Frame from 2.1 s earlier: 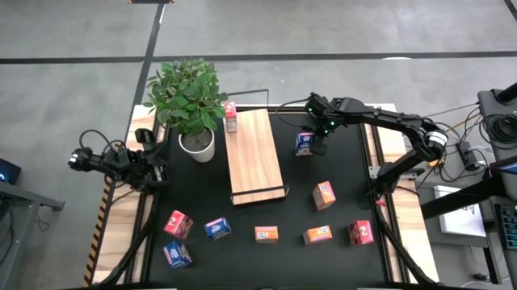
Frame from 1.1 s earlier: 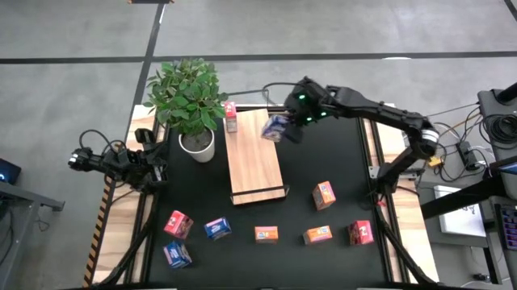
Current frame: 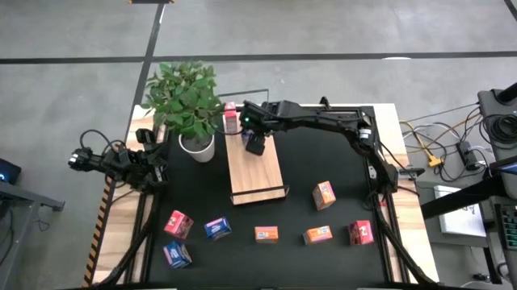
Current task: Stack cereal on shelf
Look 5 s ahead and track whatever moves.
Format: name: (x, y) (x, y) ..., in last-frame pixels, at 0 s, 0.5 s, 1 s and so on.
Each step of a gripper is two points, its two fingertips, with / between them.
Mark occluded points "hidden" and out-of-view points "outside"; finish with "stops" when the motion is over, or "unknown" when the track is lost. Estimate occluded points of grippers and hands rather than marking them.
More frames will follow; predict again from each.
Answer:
blue cereal box: (250, 135) (252, 135) (253, 135) (252, 137) (251, 138) (249, 140) (246, 140) (244, 141) (242, 141) stops
right gripper: (248, 126)/(253, 143) (249, 123)/(255, 143) (260, 110)/(266, 133) (258, 120)/(261, 135) (256, 125)/(258, 137) (255, 128)/(256, 138) (252, 130)/(252, 139) (249, 131)/(250, 138) (248, 133)/(249, 139) (246, 135)/(247, 140) (244, 137)/(245, 141)

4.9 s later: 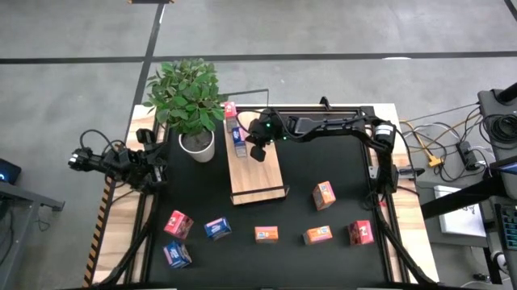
right gripper: (245, 137)/(246, 141) (243, 138)/(244, 142) (243, 140)/(244, 143) (242, 142)/(242, 145) (241, 140)/(242, 143) (241, 139)/(241, 142) (241, 138)/(241, 141) (247, 137)/(248, 140) (279, 155)/(281, 163) (316, 180)/(310, 190) (329, 190)/(317, 198)

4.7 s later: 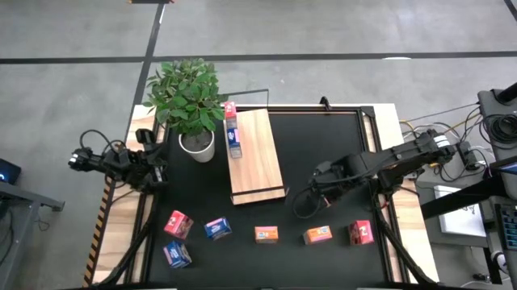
orange cereal box: (324, 195) (324, 195) (324, 195) (324, 190) (324, 185) hidden (262, 153) (257, 159) stops
right gripper: (329, 189)/(317, 198) (330, 191)/(317, 199) (330, 192)/(317, 199) (330, 187)/(317, 194) (330, 182)/(317, 189) (294, 149)/(287, 159) (264, 147)/(259, 160) (259, 151)/(253, 165) (259, 151)/(257, 164) (258, 148)/(262, 162) (256, 145)/(267, 160)

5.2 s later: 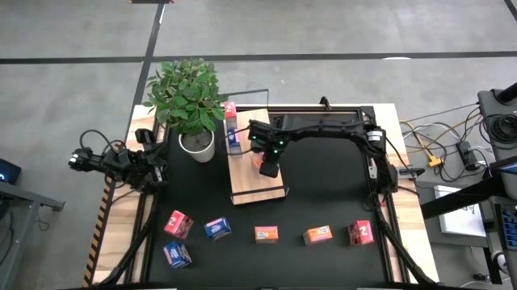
orange cereal box: (259, 162) (254, 167) (253, 167) (250, 168) (246, 170) (244, 171) (245, 171) (242, 172) (240, 172) (236, 172) (235, 172)
right gripper: (254, 150)/(267, 162) (250, 151)/(263, 164) (250, 152)/(261, 164) (246, 152)/(258, 164) (245, 155)/(256, 167) (243, 157)/(254, 169) (244, 159)/(255, 170) (242, 160)/(252, 171) (241, 161)/(251, 171) stops

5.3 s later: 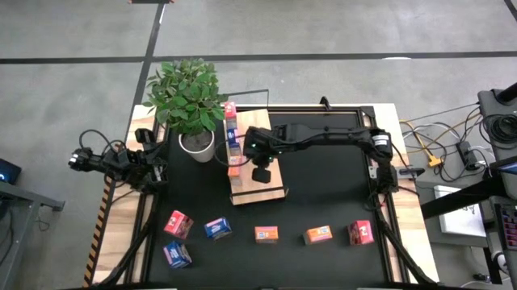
right gripper: (245, 155)/(254, 165) (230, 166)/(243, 175) (232, 170)/(246, 176) (231, 168)/(246, 174) (235, 175)/(249, 183) (248, 194)/(257, 206) (260, 213)/(266, 230) (266, 222)/(269, 241) (267, 224)/(269, 243) (266, 226)/(269, 243) (265, 228)/(267, 244)

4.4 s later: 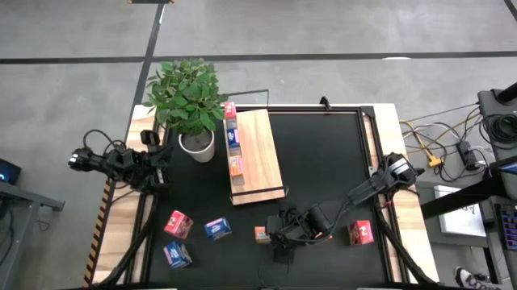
orange cereal box: (267, 234) (263, 237) (259, 239) (261, 213) (266, 167) (269, 146) hidden hidden hidden hidden hidden
right gripper: (267, 226)/(269, 242) (265, 228)/(267, 244) (263, 230)/(265, 246) (265, 205)/(266, 220) (268, 160)/(269, 176) (269, 143)/(267, 159) (265, 151)/(263, 166) (264, 153)/(261, 168) (265, 152)/(262, 168) (264, 153)/(265, 168) (264, 153)/(269, 168)

